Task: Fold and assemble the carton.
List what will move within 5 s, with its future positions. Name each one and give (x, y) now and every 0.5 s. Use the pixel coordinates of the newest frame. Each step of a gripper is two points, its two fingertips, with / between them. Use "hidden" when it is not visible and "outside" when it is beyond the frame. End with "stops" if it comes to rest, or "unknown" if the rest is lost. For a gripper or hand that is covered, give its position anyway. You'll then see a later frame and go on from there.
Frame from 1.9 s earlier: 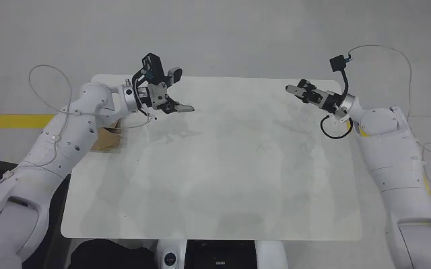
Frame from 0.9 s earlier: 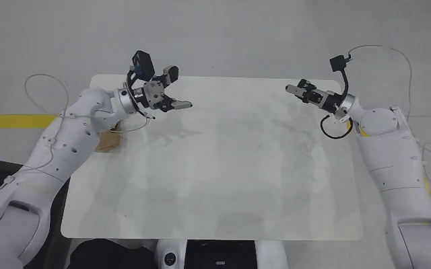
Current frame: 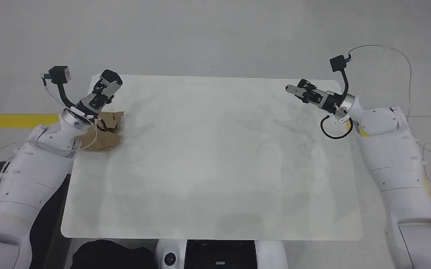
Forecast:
brown cardboard carton: (93, 130) (93, 130) (93, 130) (93, 130) (93, 130) (93, 130) (93, 130) (95, 129) (97, 116) (100, 95) (103, 75)
left gripper: (121, 82)/(114, 74) (81, 88)/(90, 92) (61, 94)/(78, 102) (42, 101)/(66, 113) (33, 112)/(56, 125) (35, 117)/(56, 134) (45, 116)/(64, 137) (62, 110)/(71, 125) (71, 95)/(76, 106) (74, 74)/(78, 82) (78, 52)/(80, 59)

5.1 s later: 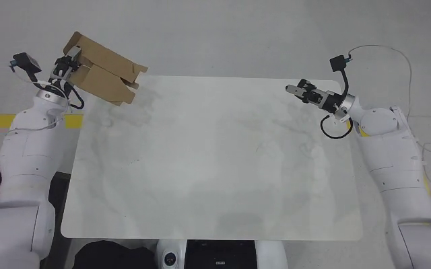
brown cardboard carton: (104, 71) (154, 76) (195, 96) (215, 126) (216, 142) (216, 141) (216, 142) (216, 142) (219, 133) (225, 118) (231, 104)
left gripper: (79, 48)/(81, 54) (140, 47)/(138, 52) (196, 64)/(192, 62) (227, 95)/(223, 90) (232, 112)/(228, 107) (231, 110)/(228, 105) (231, 110)/(228, 105) (232, 110)/(228, 105) (225, 103)/(222, 102) (214, 91)/(213, 96) (204, 80)/(203, 90)
right gripper: (286, 87)/(300, 83) (286, 87)/(300, 83) (286, 87)/(300, 83) (286, 87)/(300, 83) (271, 106)/(275, 104) (253, 116)/(251, 117) (245, 118)/(245, 120) (237, 121)/(240, 123) (238, 115)/(242, 117) (246, 103)/(250, 106) (254, 91)/(257, 95)

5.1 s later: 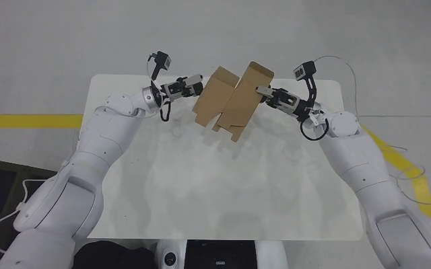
brown cardboard carton: (232, 101) (235, 101) (236, 102) (235, 104) (233, 126) (232, 136) (233, 137) (241, 119) (244, 113) (241, 112) (239, 110)
left gripper: (201, 77)/(201, 89) (209, 84)/(207, 92) (214, 89)/(211, 89) (214, 90)/(211, 86) (215, 108)/(212, 104) (216, 117)/(213, 112) (217, 118)/(213, 112) (199, 96)/(202, 104) (202, 91)/(204, 102) (211, 95)/(210, 102) (215, 97)/(212, 101)
right gripper: (256, 89)/(259, 93) (259, 90)/(261, 94) (260, 91)/(263, 95) (276, 91)/(269, 102) (283, 106)/(273, 119) (265, 125)/(266, 130) (261, 128)/(264, 129) (269, 118)/(272, 120) (272, 116)/(275, 118) (266, 115)/(270, 118) (264, 114)/(267, 117)

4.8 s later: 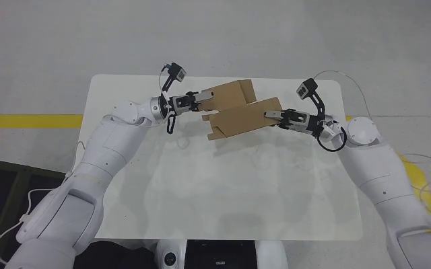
brown cardboard carton: (239, 110) (239, 110) (232, 111) (234, 122) (238, 126) (239, 127) (239, 127) (238, 126) stops
left gripper: (213, 95)/(211, 102) (218, 100)/(213, 101) (212, 99)/(208, 100) (212, 108)/(208, 110) (217, 113)/(213, 114) (218, 114)/(214, 115) (218, 114)/(214, 115) (215, 112)/(212, 114) (209, 108)/(209, 112) (204, 103)/(206, 110) (201, 102)/(205, 109)
right gripper: (264, 114)/(267, 117) (263, 114)/(267, 117) (281, 115)/(275, 122) (274, 123)/(271, 128) (267, 127)/(268, 131) (259, 130)/(262, 132) stops

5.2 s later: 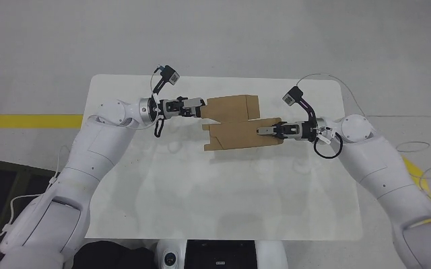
brown cardboard carton: (240, 124) (240, 124) (239, 124) (239, 124) (238, 125) (238, 126) (237, 127) (237, 128) (236, 129) (234, 130) (232, 130)
left gripper: (201, 102)/(205, 109) (201, 102)/(205, 109) (202, 102)/(206, 110) (205, 103)/(208, 111) (209, 104)/(210, 113) (212, 105)/(212, 115) (217, 109)/(214, 115) (217, 115)/(213, 117) (215, 116)/(211, 116) stops
right gripper: (257, 131)/(261, 132) (257, 131)/(261, 132) (255, 131)/(260, 132) (255, 132)/(259, 133) (254, 133)/(258, 133) (254, 134)/(258, 134) (253, 134)/(257, 135) (253, 136)/(257, 136) (253, 137)/(257, 137) (261, 131)/(263, 132) (270, 122)/(265, 125)

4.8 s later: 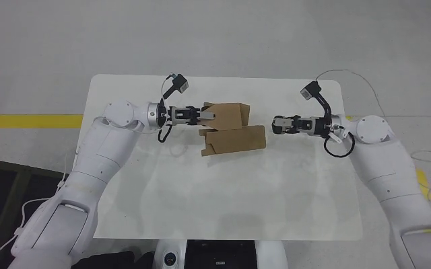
brown cardboard carton: (232, 129) (233, 131) (234, 132) (238, 132) (239, 133) stops
left gripper: (215, 116)/(211, 113) (218, 119)/(214, 115) (222, 120)/(218, 116) (222, 121)/(218, 117) (222, 123)/(218, 119) (223, 125)/(219, 121) (219, 121)/(219, 122) (211, 111)/(220, 121) (216, 106)/(227, 118) (231, 114)/(236, 122) (239, 122)/(240, 126)
right gripper: (274, 122)/(272, 125) (265, 122)/(254, 124) (252, 126)/(246, 127) (248, 122)/(248, 127) (243, 122)/(246, 126) (239, 125)/(243, 127) stops

